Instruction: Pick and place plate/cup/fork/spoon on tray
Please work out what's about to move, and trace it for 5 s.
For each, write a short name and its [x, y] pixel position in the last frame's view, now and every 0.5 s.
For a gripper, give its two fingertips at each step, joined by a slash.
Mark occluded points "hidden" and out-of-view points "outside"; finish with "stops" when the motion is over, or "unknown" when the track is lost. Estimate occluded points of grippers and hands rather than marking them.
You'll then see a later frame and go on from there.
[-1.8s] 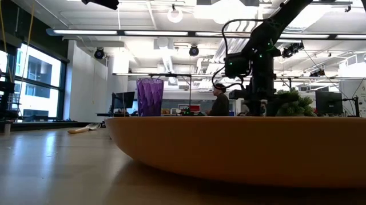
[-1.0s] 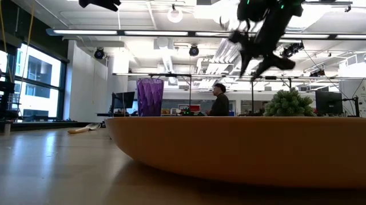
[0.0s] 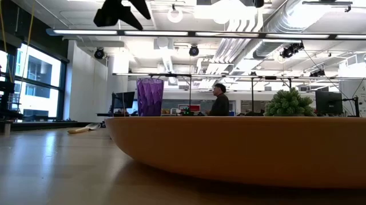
orange plate: [257, 149] [257, 149] [257, 149] [257, 149] [257, 149] [257, 149] [258, 149] [264, 151] [273, 80] [245, 88] [215, 106]
robot's left gripper: [142, 29]/[149, 20] [154, 57]/[164, 48] [151, 93]/[163, 87] [151, 105]/[164, 100] [151, 115]/[164, 109] [153, 124]/[166, 119] [154, 138]/[167, 134] [163, 135]/[164, 135] [180, 107]/[180, 107] [177, 94]/[177, 94] [163, 99]/[163, 99]

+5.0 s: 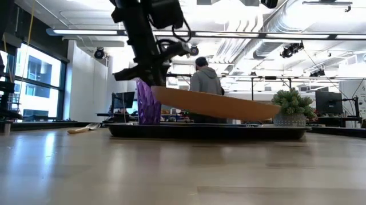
orange plate: [215, 106] [204, 108] [203, 108] [207, 109] [208, 108] [208, 106] [205, 106] [203, 110] [200, 115] [197, 122] [196, 123]
robot's left gripper: [163, 99]/[163, 99] [155, 103]/[155, 103] [157, 103]/[157, 103] [163, 107]/[163, 107] [164, 107]/[164, 107] [167, 100]/[167, 100] [157, 101]/[157, 101] [157, 107]/[157, 107] [156, 108]/[156, 108] [150, 110]/[152, 109] [149, 107]/[151, 106]

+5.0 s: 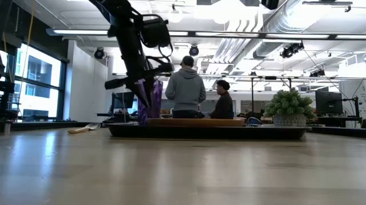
spoon with wooden handle: [84, 129] [84, 129] [84, 129] [84, 129] [84, 129] [84, 129] [84, 129] [84, 129] [84, 129] [83, 129] [75, 127]
robot's left gripper: [149, 107]/[151, 106] [142, 69]/[144, 68] [107, 66]/[109, 66] [93, 69]/[98, 69] [79, 103]/[84, 103] [78, 111]/[83, 111] [78, 112]/[89, 112] [71, 127]/[81, 127] [75, 131]/[85, 130] [71, 134]/[78, 134] [71, 131]/[75, 131]

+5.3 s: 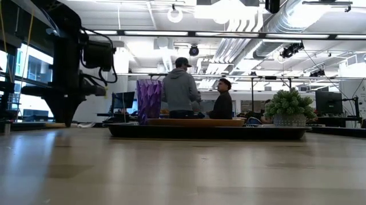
spoon with wooden handle: [70, 125] [77, 107] [94, 81] [130, 46] [160, 27] [172, 24] [179, 42] [175, 103] [161, 132] [163, 141] [164, 147]
robot's left gripper: [62, 125]/[66, 125] [68, 109]/[72, 108] [97, 85]/[100, 82] [130, 44]/[133, 41] [160, 31]/[163, 27] [178, 26]/[182, 21] [183, 46]/[189, 40] [180, 115]/[188, 110] [160, 138]/[168, 134] [156, 144]/[167, 139] [151, 144]/[172, 135]
robot's right gripper: outside outside outside outside outside [241, 1]/[245, 11] [242, 19]/[248, 28] [242, 23]/[247, 33] stops

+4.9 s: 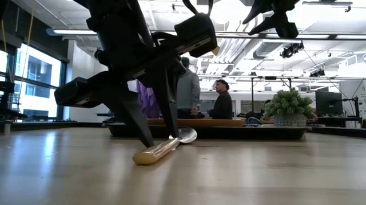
robot's left gripper: [151, 145]/[172, 137] [154, 91]/[174, 78] [129, 4]/outside outside outside outside outside stops
robot's right gripper: [243, 25]/[249, 34] [243, 18]/[248, 28] outside outside outside outside [147, 4]/[162, 17] [157, 52]/[176, 61] [159, 101]/[181, 108] [160, 113]/[181, 120] [156, 137]/[178, 144]

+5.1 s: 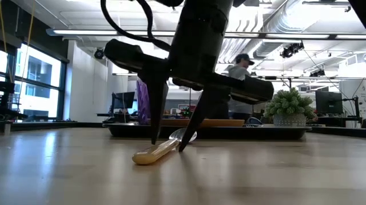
spoon with wooden handle: [164, 147] [169, 148] [159, 149] [160, 149] [158, 149] [171, 148] [196, 147] [202, 146] [205, 142] [205, 129] [214, 94]
robot's right gripper: [157, 140]/[179, 147] [170, 145]/[173, 146] [170, 145]/[172, 146] [156, 139]/[171, 144] [146, 134]/[160, 139] [168, 147]/[183, 150] [199, 150]/[208, 151] [202, 150]/[206, 151] [199, 140]/[202, 140] [196, 127]/[199, 127] [206, 84]/[208, 84]

